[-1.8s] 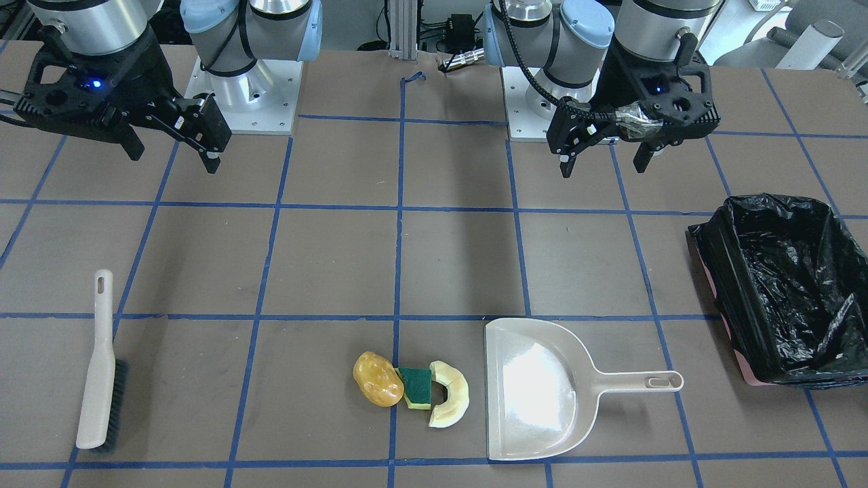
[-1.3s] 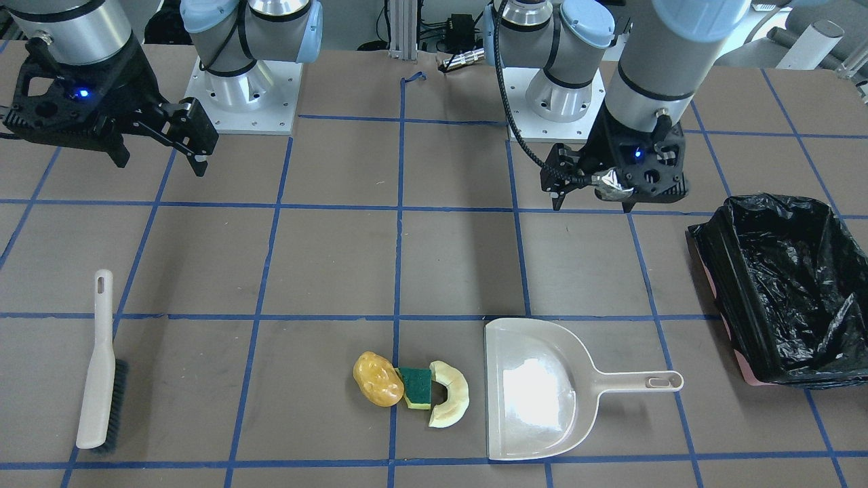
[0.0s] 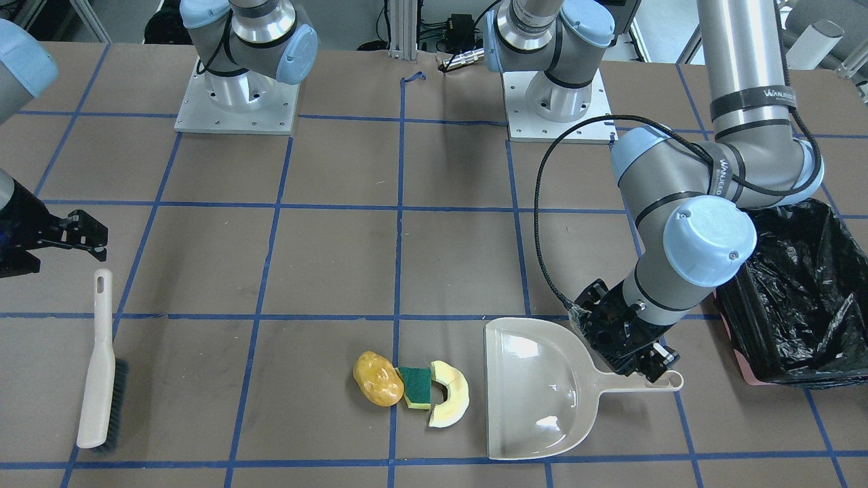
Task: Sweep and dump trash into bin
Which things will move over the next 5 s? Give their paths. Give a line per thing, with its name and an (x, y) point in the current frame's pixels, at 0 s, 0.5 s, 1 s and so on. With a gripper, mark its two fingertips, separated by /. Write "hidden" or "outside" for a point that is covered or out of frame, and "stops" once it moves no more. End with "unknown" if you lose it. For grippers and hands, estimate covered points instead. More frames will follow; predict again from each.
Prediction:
white hand brush with dark bristles: (100, 371) (100, 371) (100, 371) (101, 371) (101, 371) (102, 371) (132, 373) (174, 374) (217, 376) (263, 372) (307, 367)
robot's left gripper: (623, 369)/(583, 328) (633, 397)/(609, 342) (633, 403)/(623, 351) (648, 410)/(634, 358) (640, 408)/(626, 357) (634, 404)/(623, 360) (630, 393)/(625, 374) stops
robot's right gripper: (103, 257)/(40, 267) (112, 283)/(54, 297) (127, 292)/(71, 308) (125, 300)/(85, 311) (123, 303)/(90, 310) (121, 305)/(93, 310) (121, 306)/(105, 310) (131, 311)/(114, 315) (216, 314)/(200, 315) (292, 301)/(276, 300) (336, 295)/(321, 292)

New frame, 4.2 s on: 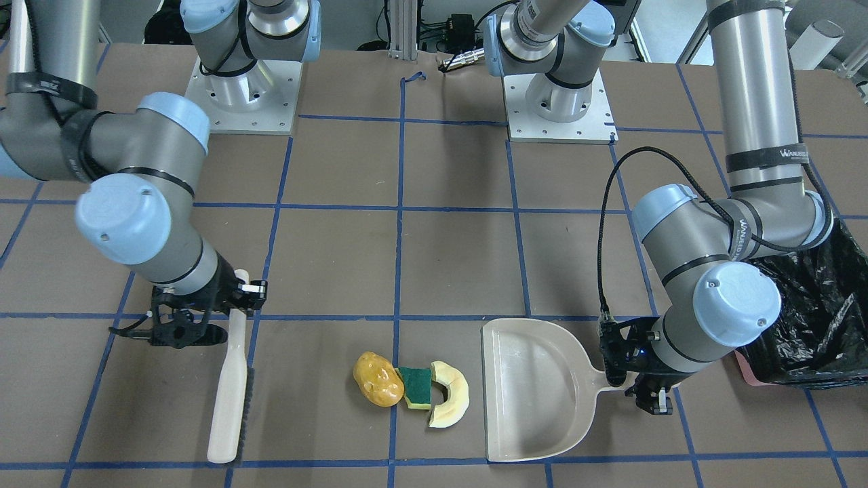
white hand brush with dark bristles: (232, 377) (280, 370) (318, 367) (351, 367) (384, 367) (421, 365) (461, 360) (500, 355) (495, 350) (491, 344) (413, 346)
yellow-brown potato: (378, 380) (378, 380) (387, 384) (402, 390) (417, 397) (444, 403) (481, 410) (517, 416) (519, 418) (521, 421) (535, 412)
green and yellow sponge: (416, 388) (416, 388) (423, 388) (434, 388) (445, 389) (470, 390) (505, 391) (539, 392) (541, 393) (544, 394) (555, 383)
pale yellow curved fruit slice: (452, 394) (452, 394) (458, 395) (467, 396) (477, 397) (499, 399) (530, 403) (560, 407) (563, 407) (566, 408) (578, 398)
robot's right gripper: (247, 310)/(232, 311) (309, 297)/(294, 295) (347, 293)/(333, 290) (371, 284)/(356, 281) (403, 286)/(388, 283) (447, 297)/(433, 294) (489, 293)/(475, 291) (519, 285)/(504, 283) (535, 274)/(520, 273) (536, 270)/(520, 269) (462, 271)/(446, 267)

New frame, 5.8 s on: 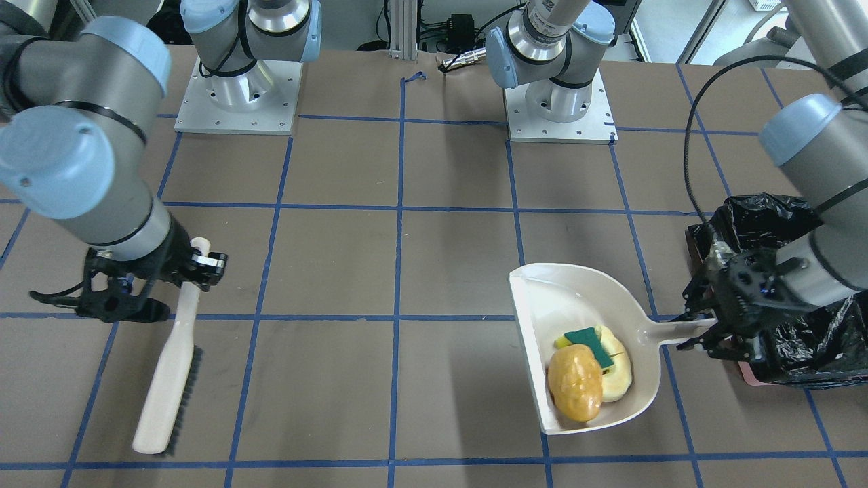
white hand brush with dark bristles: (174, 359) (124, 361) (93, 362) (98, 361) (100, 361) (102, 361) (105, 361) (109, 357) stops
white plastic dustpan: (594, 344) (716, 283) (815, 237) (858, 223) (864, 208) (866, 218) (866, 237) (843, 270) (787, 313) (670, 351) (579, 380)
yellow-brown potato: (575, 382) (711, 318) (821, 269) (865, 253) hidden hidden (777, 340) hidden hidden hidden (777, 340)
green and yellow sponge: (585, 348) (703, 285) (805, 238) (859, 228) hidden hidden hidden hidden hidden hidden hidden
pale yellow curved fruit slice: (612, 367) (729, 302) (808, 258) hidden hidden hidden (761, 291) hidden hidden hidden hidden
robot's left gripper: (676, 350)/(668, 330) (798, 286)/(788, 266) outside outside outside outside outside outside outside (741, 381)/(737, 359) (659, 382)/(654, 362)
robot's right gripper: (211, 285)/(193, 283) (133, 292)/(116, 291) (124, 297)/(108, 296) (127, 297)/(111, 296) (128, 298)/(112, 297) (130, 298)/(114, 298) (131, 298)/(115, 297) (134, 298)/(111, 297) (132, 299)/(93, 297) (105, 259)/(40, 255) (96, 201)/(23, 197)

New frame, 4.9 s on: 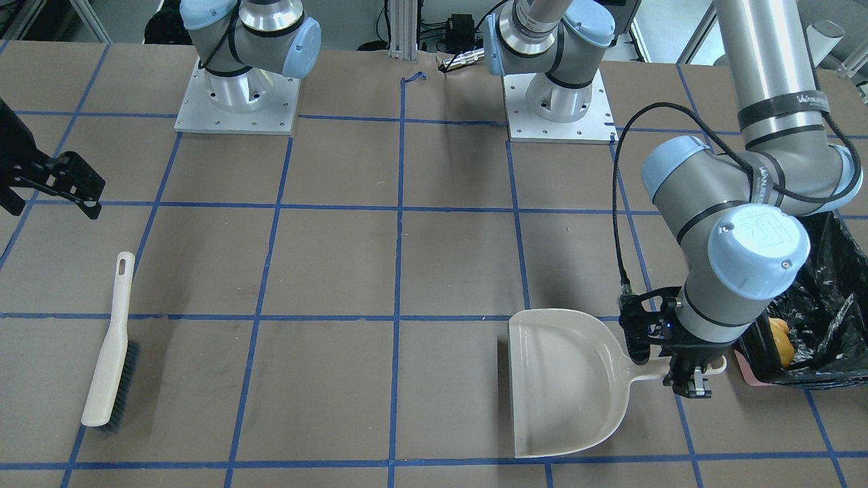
white plastic dustpan: (582, 380) (572, 382) (562, 385) (555, 388) stops
robot's left gripper: (670, 383)/(665, 363) (644, 385)/(639, 366) (637, 387)/(632, 368) (634, 387)/(629, 368) (633, 389)/(628, 366) (648, 378)/(637, 345) (664, 319)/(643, 287) (668, 252)/(634, 223) (684, 213)/(620, 197) (665, 179)/(601, 175) (673, 157)/(609, 160)
robot's right gripper: (96, 215)/(25, 211) (101, 177)/(27, 173) (108, 169)/(34, 165) (135, 156)/(60, 156) (209, 160)/(138, 165) (212, 160)/(141, 165) (212, 160)/(141, 165) (206, 158)/(134, 161) (198, 157)/(125, 158) stops

